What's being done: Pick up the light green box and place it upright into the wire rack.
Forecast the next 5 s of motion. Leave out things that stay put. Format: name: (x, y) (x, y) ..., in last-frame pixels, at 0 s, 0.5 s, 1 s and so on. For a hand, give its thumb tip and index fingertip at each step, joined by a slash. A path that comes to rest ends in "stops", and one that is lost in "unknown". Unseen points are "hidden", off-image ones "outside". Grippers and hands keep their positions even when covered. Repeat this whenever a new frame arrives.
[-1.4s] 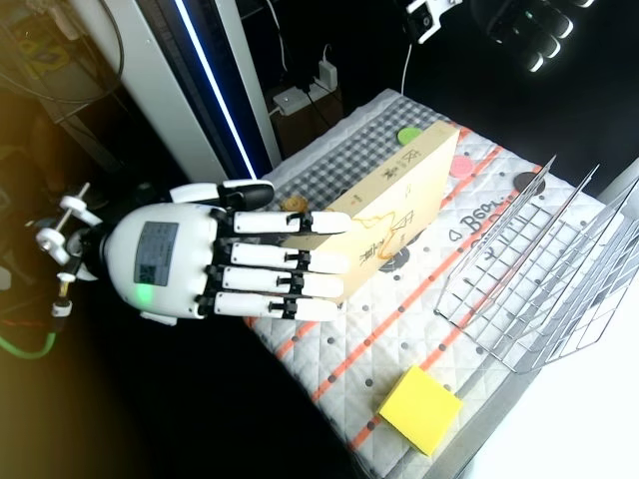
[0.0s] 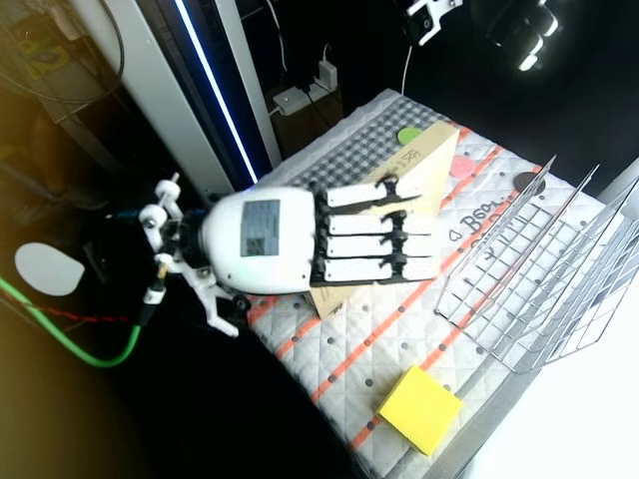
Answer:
pale yellow-green flat box: (375, 217) (375, 217) (375, 219) (367, 218) (385, 203) (429, 176) (480, 141) (500, 159) (501, 173) (507, 191) (510, 209)
left white robot hand: (321, 203)/(420, 186) (344, 205)/(441, 199) (344, 215)/(406, 235) (336, 207)/(390, 229) (351, 188)/(412, 211) (391, 159)/(468, 185) (442, 120)/(531, 143) (470, 145)/(546, 171) (475, 161)/(545, 187) (483, 180)/(548, 206) (496, 180)/(582, 194)

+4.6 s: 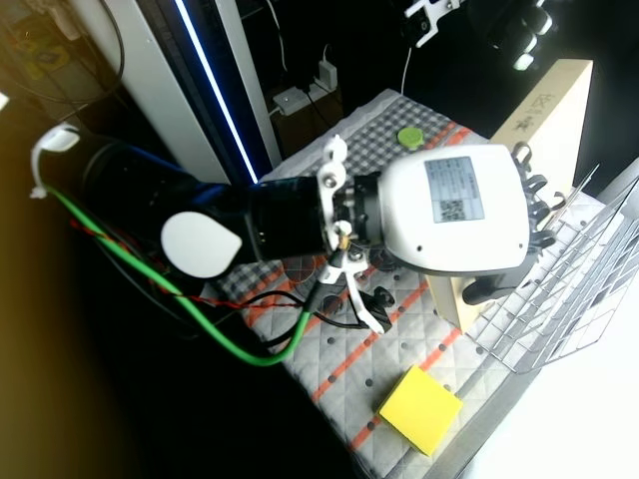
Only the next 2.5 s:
pale yellow-green flat box: (507, 193) (511, 211) (514, 230) (516, 234) stops
left white robot hand: (484, 182)/(548, 208) (497, 180)/(586, 192) (510, 178)/(623, 177) (428, 166)/(529, 167) (322, 151)/(403, 158) (259, 143)/(326, 153)

